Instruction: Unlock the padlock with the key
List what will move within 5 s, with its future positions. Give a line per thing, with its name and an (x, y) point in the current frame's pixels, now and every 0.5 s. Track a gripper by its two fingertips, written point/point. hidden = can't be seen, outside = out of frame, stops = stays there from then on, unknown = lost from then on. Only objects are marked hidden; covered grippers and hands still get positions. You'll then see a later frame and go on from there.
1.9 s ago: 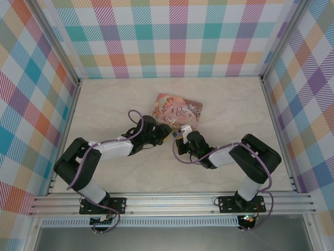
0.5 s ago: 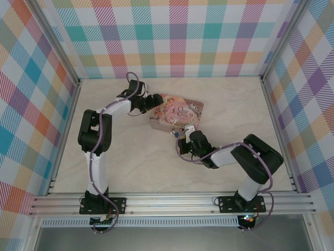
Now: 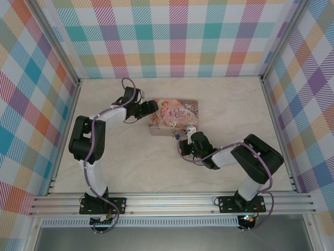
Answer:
pink illustrated tin box: (174, 117) (169, 119) (166, 120) stops
robot's left gripper: (147, 113)/(156, 109) (139, 125)/(149, 120) (131, 124)/(144, 118) (149, 114)/(164, 113) (154, 121)/(168, 121) (154, 122)/(168, 123) stops

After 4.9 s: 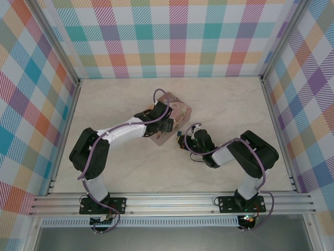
robot's left gripper: (154, 122)/(168, 125) (154, 121)/(169, 123) (154, 121)/(169, 124) (154, 121)/(169, 124) (154, 121)/(169, 124) (154, 121)/(169, 124) (152, 123)/(168, 126) (153, 123)/(167, 126) (148, 123)/(163, 125) (137, 128)/(152, 128) (137, 126)/(152, 126)
robot's right gripper: (179, 138)/(179, 138) (179, 136)/(179, 136) (179, 135)/(179, 136) (180, 135)/(183, 136) (183, 131)/(187, 132) (179, 130)/(183, 130) (176, 128)/(182, 128) (175, 129)/(180, 129) (174, 129)/(179, 129) (171, 130)/(175, 130) (171, 130)/(175, 130)

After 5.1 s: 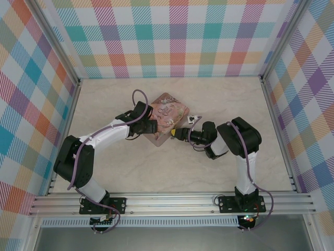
small blue padlock: (173, 135) (174, 135) (175, 135) (175, 134) (176, 130) (178, 125) (181, 120) (186, 123) (192, 143) (190, 157) (190, 156)
small silver key: (172, 138) (174, 139) (175, 140) (174, 139) (174, 135) (177, 130) (180, 126) (185, 129) (193, 150) (192, 163) (190, 162)
robot's left gripper: (137, 126)/(152, 126) (137, 126)/(152, 126) (137, 126)/(152, 126) (137, 126)/(152, 126) (138, 125)/(152, 125) (137, 124)/(152, 124) (137, 124)/(153, 124) (133, 124)/(150, 124) (123, 113)/(143, 113) stops
robot's right gripper: (172, 131)/(175, 130) (174, 131)/(176, 131) (176, 131)/(176, 131) (177, 130)/(177, 130) (178, 126)/(178, 126) (179, 122)/(179, 122) (182, 114)/(182, 114) (188, 117)/(188, 117) (192, 140)/(192, 140) (189, 153)/(189, 153) (188, 150)/(192, 150)

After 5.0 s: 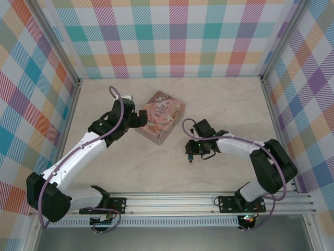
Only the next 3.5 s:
robot's left gripper: (121, 114)/(141, 114) (110, 112)/(131, 109) (96, 121)/(116, 117) (95, 132)/(114, 128) (103, 126)/(121, 124) (106, 124)/(123, 122) stops
robot's right gripper: (187, 150)/(192, 150) (201, 128)/(213, 126) (219, 134)/(238, 134) (222, 132)/(239, 133) (219, 123)/(235, 122) (219, 123)/(236, 123) (218, 124)/(234, 123) (219, 119)/(236, 119)

